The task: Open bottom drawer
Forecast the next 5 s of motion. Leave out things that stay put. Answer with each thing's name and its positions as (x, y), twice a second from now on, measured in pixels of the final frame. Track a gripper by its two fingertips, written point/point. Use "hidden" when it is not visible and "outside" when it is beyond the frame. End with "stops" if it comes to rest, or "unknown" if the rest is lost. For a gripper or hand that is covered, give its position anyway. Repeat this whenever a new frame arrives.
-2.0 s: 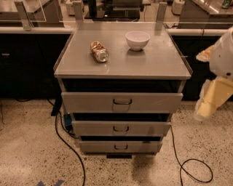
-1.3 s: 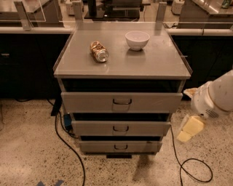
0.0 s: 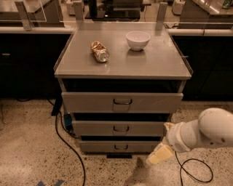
white robot gripper with yellow fingers: (164, 124)/(149, 162) (152, 138)/(134, 175) (145, 151)/(127, 183) (141, 159)/(124, 185) (145, 157)/(128, 183) (149, 154)/(132, 180) (150, 151)/(134, 178) (151, 146)/(137, 174) (152, 140)/(138, 169) (151, 141)/(138, 169) (149, 144)/(138, 171)

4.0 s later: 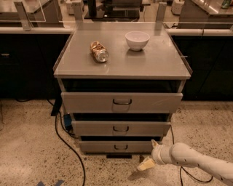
white robot gripper with yellow fingers: (152, 140)/(138, 169) (151, 141)/(138, 169) (149, 144)/(138, 171) (147, 147)/(137, 174) (146, 147)/(136, 175) (145, 145)/(136, 172) (143, 143)/(135, 170) (142, 141)/(135, 167) (141, 138)/(134, 163) (140, 137)/(133, 162) (139, 139)/(133, 165)

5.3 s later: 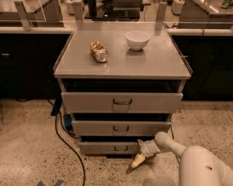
grey drawer with black handle: (121, 146) (121, 146) (120, 147) (120, 149) (120, 153) (120, 156) (120, 157) stops
white robot gripper with yellow fingers: (138, 140)/(132, 167) (138, 141)/(133, 167) (138, 142)/(133, 168) (138, 147)/(134, 172) (138, 157)/(135, 180) (138, 164)/(135, 185) (138, 163)/(134, 185) (137, 159)/(133, 185) (137, 158)/(134, 185) (137, 158)/(134, 185) (138, 160)/(135, 185)

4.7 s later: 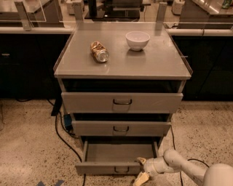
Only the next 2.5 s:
grey drawer with black handle: (120, 158) (120, 159) (120, 160) (120, 161) (120, 163) (120, 164)
white robot gripper with yellow fingers: (137, 158)/(134, 185) (138, 160)/(135, 185) (139, 162)/(136, 185) (140, 164)/(136, 185) (140, 167)/(137, 185) (140, 169)/(138, 185)

